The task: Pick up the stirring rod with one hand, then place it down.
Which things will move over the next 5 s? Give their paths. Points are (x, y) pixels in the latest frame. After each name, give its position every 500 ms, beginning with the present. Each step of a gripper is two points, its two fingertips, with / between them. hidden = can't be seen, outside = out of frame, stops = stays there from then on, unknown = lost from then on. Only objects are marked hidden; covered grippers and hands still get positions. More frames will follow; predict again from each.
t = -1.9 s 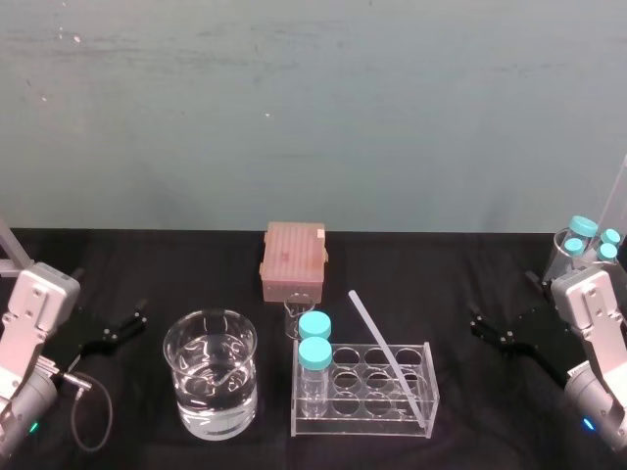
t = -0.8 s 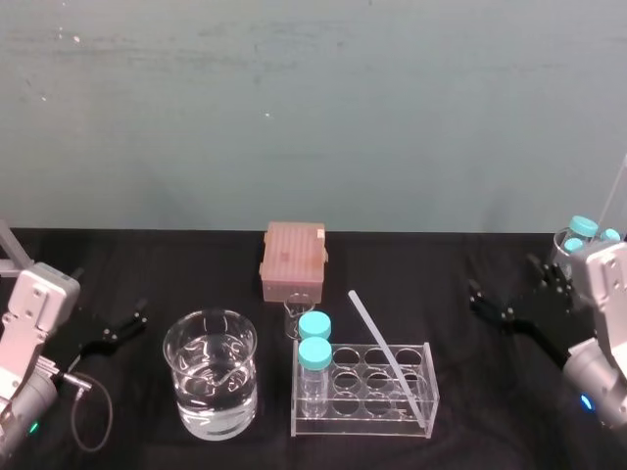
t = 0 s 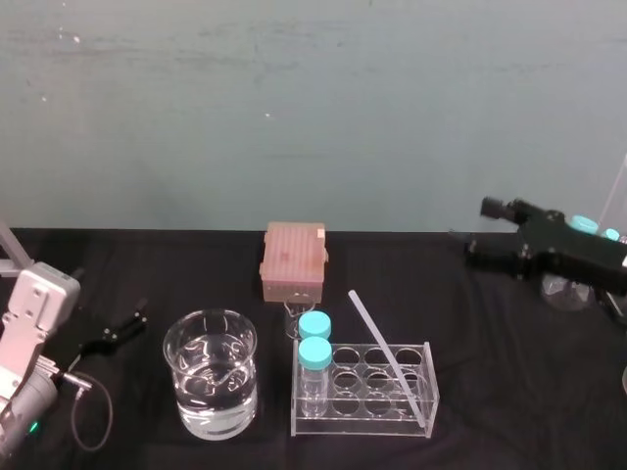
translucent white stirring rod: (389, 357) (389, 357) (389, 357) (389, 357) (389, 357) (389, 357) (389, 357) (389, 357) (390, 351) (393, 317) (397, 283)
robot's right gripper: (447, 231)/(482, 203) (428, 295)/(449, 249) (395, 354)/(412, 303) (372, 360)/(388, 308) (352, 355)/(370, 305) (348, 352)/(367, 303) (349, 349)/(366, 307) (354, 337)/(362, 317) (361, 329)/(363, 325) (363, 323)/(365, 319) (382, 252)/(385, 249)

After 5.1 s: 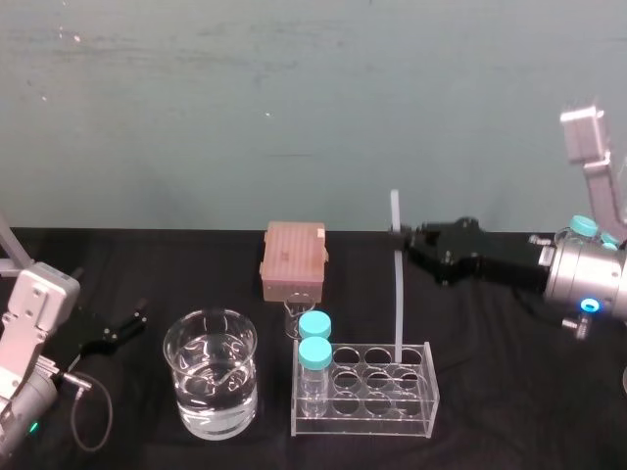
translucent white stirring rod: (398, 276) (395, 225) (392, 175) (389, 162) stops
robot's right gripper: (386, 238)/(388, 235) (392, 163)/(394, 160) (387, 124)/(390, 121) (381, 119)/(384, 116) stops

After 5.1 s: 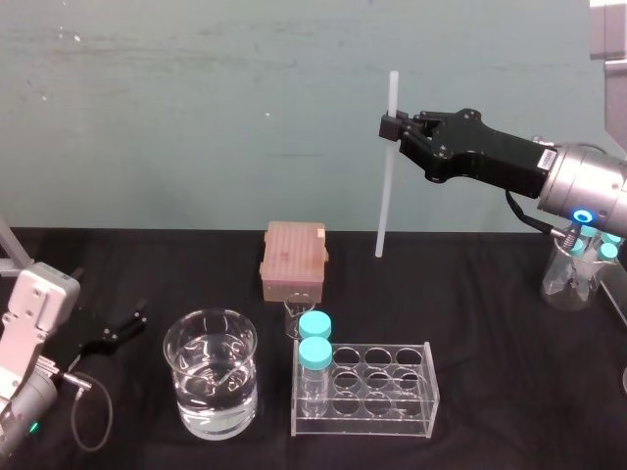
translucent white stirring rod: (388, 164) (388, 164) (432, 174) (451, 263) (440, 286) (429, 308) (420, 326) (415, 337) (413, 343) (412, 348) (411, 352)
robot's right gripper: (381, 121)/(384, 118) (381, 121)/(384, 118) (430, 132)/(432, 129) (445, 226)/(447, 222) (425, 253)/(426, 249) (417, 279)/(418, 274) (412, 296)/(413, 291) (404, 306)/(405, 302) (404, 313)/(405, 308) (401, 318)/(402, 314) (399, 323)/(400, 318)

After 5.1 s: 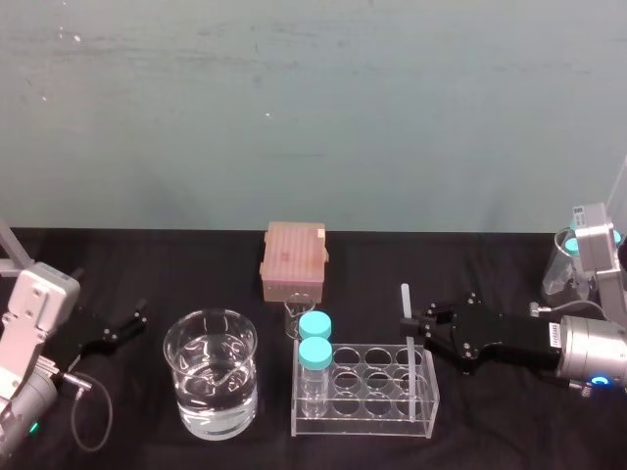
translucent white stirring rod: (410, 352) (406, 356) (401, 360) (398, 355) (403, 355) stops
robot's right gripper: (399, 322)/(400, 318) (398, 323)/(400, 317) (392, 333)/(398, 306) (390, 345)/(401, 296) (393, 283)/(401, 231) (394, 65)/(430, 26) (401, 41)/(449, 10) (400, 42)/(447, 11) (389, 37)/(432, 3) (385, 121)/(419, 87) (400, 211)/(440, 178)

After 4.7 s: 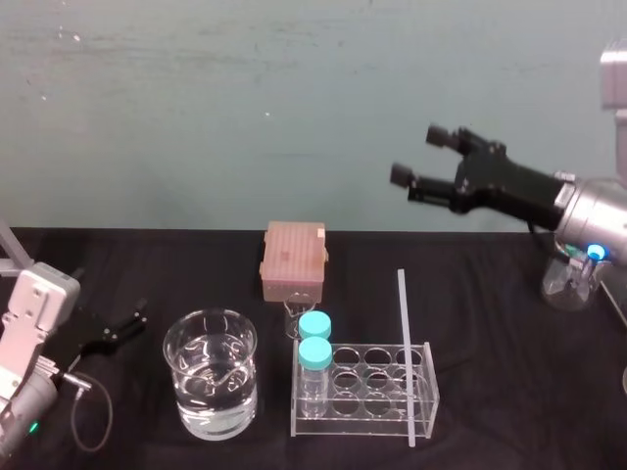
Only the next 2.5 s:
robot's right gripper: (391, 170)/(426, 136) (409, 221)/(454, 190) (428, 224)/(478, 199) stops

